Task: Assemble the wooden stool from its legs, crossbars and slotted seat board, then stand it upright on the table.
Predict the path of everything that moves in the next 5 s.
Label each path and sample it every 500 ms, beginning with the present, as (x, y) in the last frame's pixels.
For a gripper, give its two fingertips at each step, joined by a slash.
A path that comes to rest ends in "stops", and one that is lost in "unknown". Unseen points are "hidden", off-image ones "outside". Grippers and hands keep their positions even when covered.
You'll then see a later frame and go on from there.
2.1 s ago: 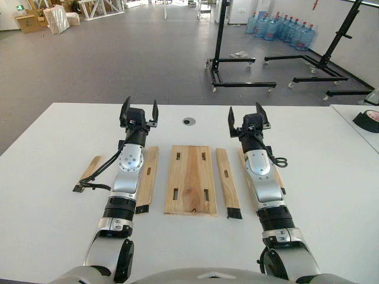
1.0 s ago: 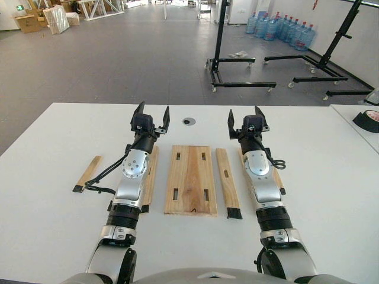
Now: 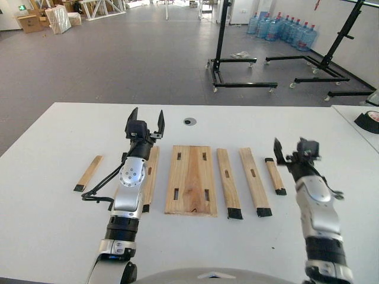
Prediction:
short wooden crossbar with black-taped ends: (275, 176) (275, 176) (275, 176) (275, 176) (276, 139) (224, 118) (187, 132) (186, 140) (182, 137) (166, 139) (145, 148)
left gripper: (137, 107)/(162, 109) (136, 108)/(160, 111) (134, 110)/(159, 112) (132, 111)/(158, 113) (121, 108)/(145, 107) (148, 109)/(160, 107) (169, 116)/(178, 113) (169, 121)/(181, 119) (163, 120)/(175, 119) (149, 123)/(160, 122) (133, 130)/(142, 130)
right gripper: (275, 138)/(301, 138) (272, 152)/(296, 152) (269, 166)/(291, 165) (266, 180)/(287, 179) (271, 145)/(285, 143) (224, 128)/(234, 123) (187, 141)/(196, 133) (188, 149)/(195, 140) (193, 151)/(202, 142) (206, 145)/(218, 137) (224, 134)/(240, 129)

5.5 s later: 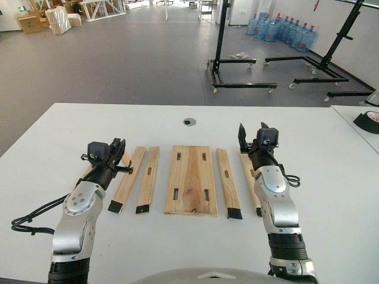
left gripper: (117, 138)/(125, 139) (118, 143)/(126, 144) (119, 148)/(128, 149) (118, 158)/(132, 159) (120, 150)/(131, 151) (118, 130)/(128, 131) (108, 89)/(123, 91) (103, 77)/(126, 79) (101, 86)/(128, 89) (103, 123)/(128, 127) (106, 160)/(129, 166)
right gripper: (241, 123)/(262, 122) (239, 126)/(259, 124) (237, 128)/(257, 125) (235, 128)/(256, 125) (236, 128)/(256, 125) (236, 129)/(256, 126) (235, 129)/(255, 126) (233, 129)/(253, 125) (233, 130)/(253, 126) (236, 134)/(256, 130) (239, 138)/(259, 134)

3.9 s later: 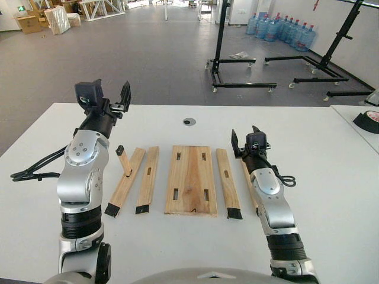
short wooden crossbar with black-taped ends: (124, 161) (125, 161) (126, 161) (125, 161) (120, 160) (122, 154) (132, 142) (139, 137) (143, 143) (148, 150) (149, 150)
slotted wooden stool leg: (126, 182) (126, 182) (127, 182) (127, 180) (127, 174) (136, 168) (159, 159) (173, 156) (175, 164) (179, 171) (180, 171)
left gripper: (101, 79)/(128, 81) (103, 116)/(128, 120) (105, 153)/(129, 158) (110, 181)/(131, 186) (115, 185)/(134, 188) (122, 183)/(136, 187) (142, 176)/(153, 186) (155, 175)/(164, 188) (159, 180)/(168, 195) (162, 186)/(172, 202) (163, 186)/(172, 202)
right gripper: (233, 129)/(253, 125) (235, 133)/(256, 130) (238, 137)/(259, 134) (238, 139)/(259, 135) (236, 137)/(257, 133) (228, 134)/(247, 131) (209, 129)/(223, 129) (192, 132)/(204, 132) (183, 143)/(191, 139) (184, 146)/(182, 140) (184, 144)/(182, 141)

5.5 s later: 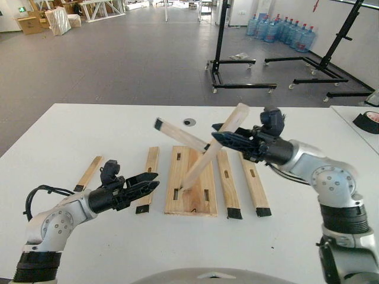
short wooden crossbar with black-taped ends: (182, 135) (197, 116) (192, 123) (191, 132) (191, 140) (195, 137) (195, 138) (194, 137) (193, 136) (189, 137) (188, 138)
slotted wooden stool leg: (215, 146) (220, 120) (217, 126) (218, 134) (219, 141) (221, 141) (221, 141) (219, 140) (218, 139) (214, 139) (214, 140)
slotted wooden seat board: (191, 180) (190, 182) (188, 186) (188, 187) (185, 190) (184, 192) stops
left gripper: (158, 174)/(160, 182) (163, 169)/(166, 178) (164, 168)/(168, 177) (165, 170)/(169, 179) (165, 172)/(170, 182) (168, 179)/(173, 190) (173, 196)/(181, 213) stops
right gripper: (211, 134)/(212, 125) (209, 120)/(214, 107) (206, 128)/(210, 115) (208, 137)/(210, 122) (210, 142)/(211, 129) (214, 137)/(216, 127) (216, 132)/(218, 123) (224, 110)/(232, 96) (232, 88)/(246, 70) (206, 111)/(218, 92) (199, 119)/(212, 99)

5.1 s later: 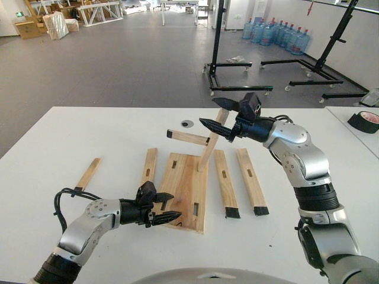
slotted wooden stool leg: (255, 182) (255, 182) (255, 182) (254, 180) (245, 160) (206, 99) (178, 146) (180, 163) (181, 168) (154, 149) (136, 135)
left gripper: (174, 196)/(182, 214) (170, 191)/(179, 206) (159, 185)/(169, 198) (157, 177)/(168, 188) (159, 162)/(168, 172) (166, 132)/(168, 142) (168, 134)/(173, 148) (179, 138)/(176, 152) (178, 142)/(176, 151) (151, 128)/(151, 134) (134, 117)/(135, 123)
right gripper: (199, 119)/(212, 99) (232, 75)/(255, 63) (247, 157)/(272, 154) (249, 178)/(270, 178) (242, 169)/(258, 168) (213, 128)/(226, 120) (192, 172)/(199, 160) (194, 185)/(201, 172) (196, 189)/(203, 175) (202, 187)/(206, 173) (202, 193)/(204, 176)

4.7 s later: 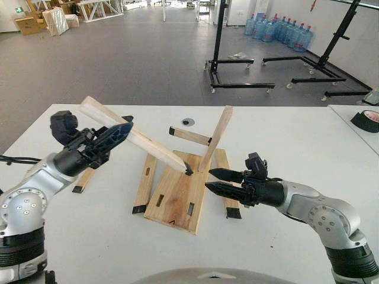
short wooden crossbar with black-taped ends: (191, 136) (192, 137) (193, 138) (197, 142) (195, 141) (194, 141) (195, 141) (196, 141) (195, 141) (197, 140) (199, 145)
slotted wooden stool leg: (216, 139) (217, 140) (219, 140) (223, 139) (220, 136) (219, 137) (220, 137) (221, 137) (221, 137) (223, 137) (225, 139)
slotted wooden seat board: (181, 192) (182, 193) (186, 194) (202, 199) (205, 199) (204, 199) (204, 198) (204, 197) (203, 197) (204, 197) (205, 200)
slotted wooden stool leg: (136, 135) (137, 135) (137, 134) (140, 137) (149, 149) (159, 146) (162, 144) (166, 142) (166, 141) (170, 139) (173, 143)
left gripper: (133, 117)/(133, 123) (134, 116)/(136, 122) (135, 117)/(138, 123) (137, 120)/(140, 126) (147, 133)/(152, 141) (161, 131)/(165, 140) (166, 130)/(169, 140) (170, 129)/(173, 139) (172, 130)/(174, 140) (175, 127)/(177, 135) (178, 132)/(180, 141)
right gripper: (205, 184)/(208, 171) (199, 200)/(200, 180) (199, 213)/(197, 188) (221, 215)/(213, 191) (217, 200)/(211, 177) (209, 216)/(204, 191) (208, 215)/(203, 191) (207, 215)/(201, 191) (205, 215)/(200, 191) (203, 214)/(198, 189) (202, 198)/(202, 174)

